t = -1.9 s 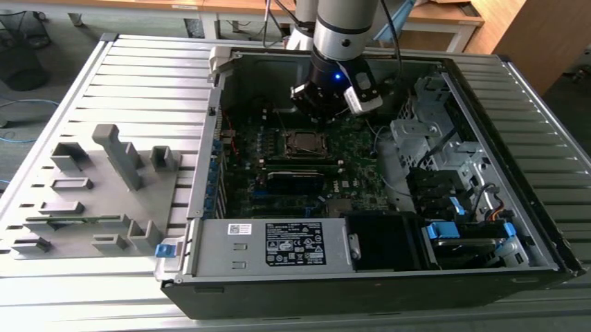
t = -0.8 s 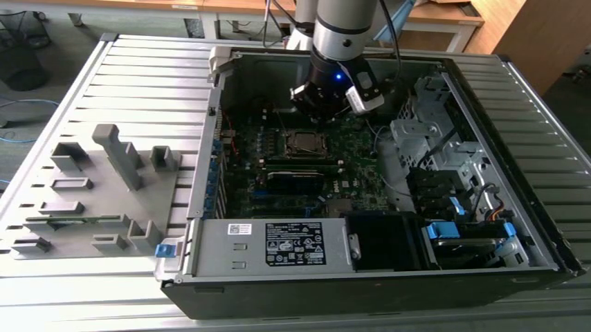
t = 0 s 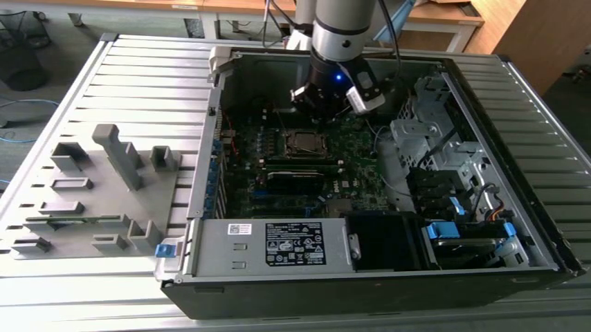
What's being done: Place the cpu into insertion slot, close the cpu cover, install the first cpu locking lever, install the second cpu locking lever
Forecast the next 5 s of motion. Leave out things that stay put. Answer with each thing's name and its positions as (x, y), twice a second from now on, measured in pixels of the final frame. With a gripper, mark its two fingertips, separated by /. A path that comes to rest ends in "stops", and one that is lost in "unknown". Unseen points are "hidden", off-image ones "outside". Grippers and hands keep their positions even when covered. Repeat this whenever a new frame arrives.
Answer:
gripper: (321, 131)/(321, 131) (321, 132)/(320, 132) (320, 132)/(320, 132) (320, 132)/(319, 132) (318, 132)/(318, 132) (318, 132)/(318, 133) (318, 133)/(317, 133) (317, 133)/(317, 133) (315, 133)/(315, 133) (311, 133)/(311, 133) (307, 133)/(306, 133)

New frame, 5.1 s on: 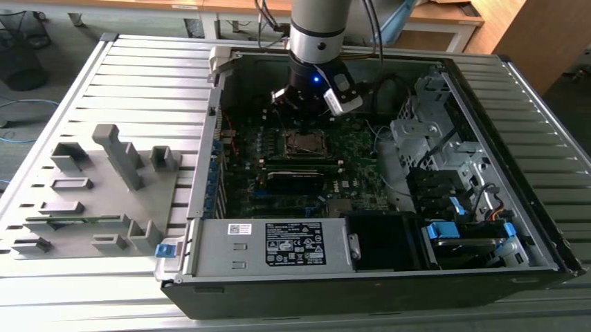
gripper: (305, 133)/(305, 133) (303, 134)/(302, 134) (301, 135)/(301, 135) (300, 137)/(299, 137) (297, 138)/(297, 138) (296, 140)/(295, 140) stops

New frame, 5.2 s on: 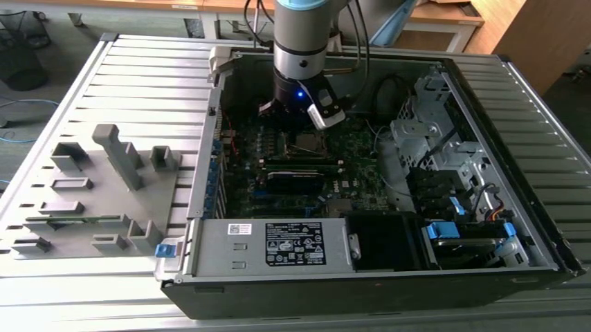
gripper: (293, 143)/(293, 143) (293, 141)/(293, 141) (294, 138)/(293, 138) (294, 135)/(294, 135) (295, 135)/(295, 135) (301, 135)/(300, 135) (306, 135)/(306, 135) stops

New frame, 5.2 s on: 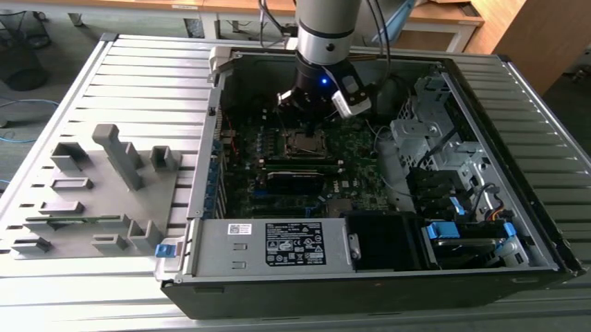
gripper: (310, 136)/(310, 136) (311, 134)/(310, 134) (311, 131)/(311, 131) (311, 129)/(311, 129) (311, 129)/(311, 129) (310, 129)/(310, 129) (304, 129)/(304, 129) (299, 129)/(298, 129) stops

